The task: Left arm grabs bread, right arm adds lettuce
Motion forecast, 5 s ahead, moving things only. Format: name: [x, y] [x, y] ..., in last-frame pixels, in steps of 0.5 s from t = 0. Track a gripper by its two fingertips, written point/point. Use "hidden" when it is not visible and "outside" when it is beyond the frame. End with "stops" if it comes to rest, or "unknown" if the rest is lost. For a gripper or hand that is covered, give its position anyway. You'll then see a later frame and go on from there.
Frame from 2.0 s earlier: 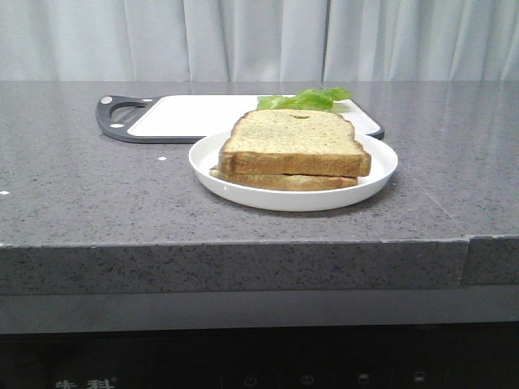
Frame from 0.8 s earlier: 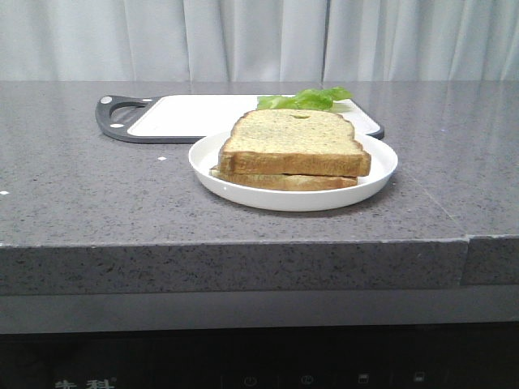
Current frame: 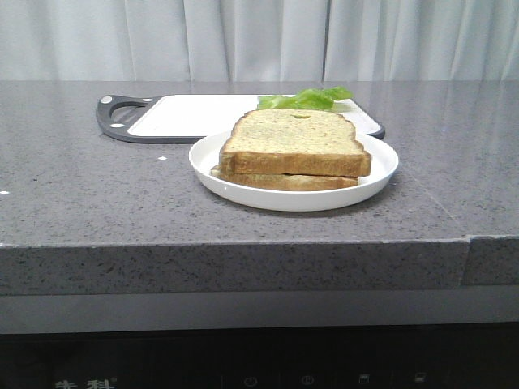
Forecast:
thick bread slice: [294, 143] [294, 143] [294, 143] [294, 143] [293, 142] [274, 139] [234, 67] [112, 17] [30, 18] [6, 21] [6, 21]
thin bread slice: [286, 160] [286, 160] [286, 160] [286, 160] [286, 160] [273, 159] stops
white round plate: [293, 169] [293, 169] [293, 169] [293, 169] [293, 169] [282, 168] stops
left gripper: outside outside outside [294, 140]/[216, 143] [270, 136]/[230, 141] [244, 127]/[228, 134] outside outside outside outside outside
right gripper: outside outside outside outside outside outside outside outside [370, 52]/[423, 32] [325, 79]/[370, 59] [312, 103]/[339, 92]

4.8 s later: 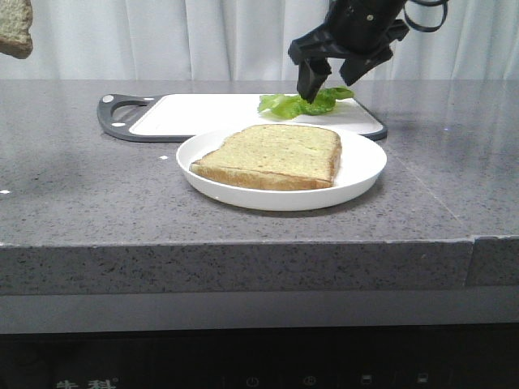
thick bread slice: [6, 21] [6, 21] [6, 21] [6, 21] [6, 21] [6, 21] [9, 25] [90, 41] [230, 62] [292, 119] [285, 120]
green lettuce leaf: [304, 103] [300, 103] [303, 69] [291, 91] [279, 113] [278, 130] [281, 139] [281, 139] [281, 139] [278, 147] [278, 149]
left gripper: outside outside outside outside outside outside outside outside [256, 28]/[242, 41] [257, 89]/[243, 100] [233, 65]/[192, 100]
right gripper: [308, 101]/[348, 84] [318, 106]/[325, 104] [324, 73]/[330, 71] [317, 95]/[325, 94] [310, 117]/[319, 117] [301, 124]/[311, 124] [294, 122]/[304, 121] outside outside outside outside

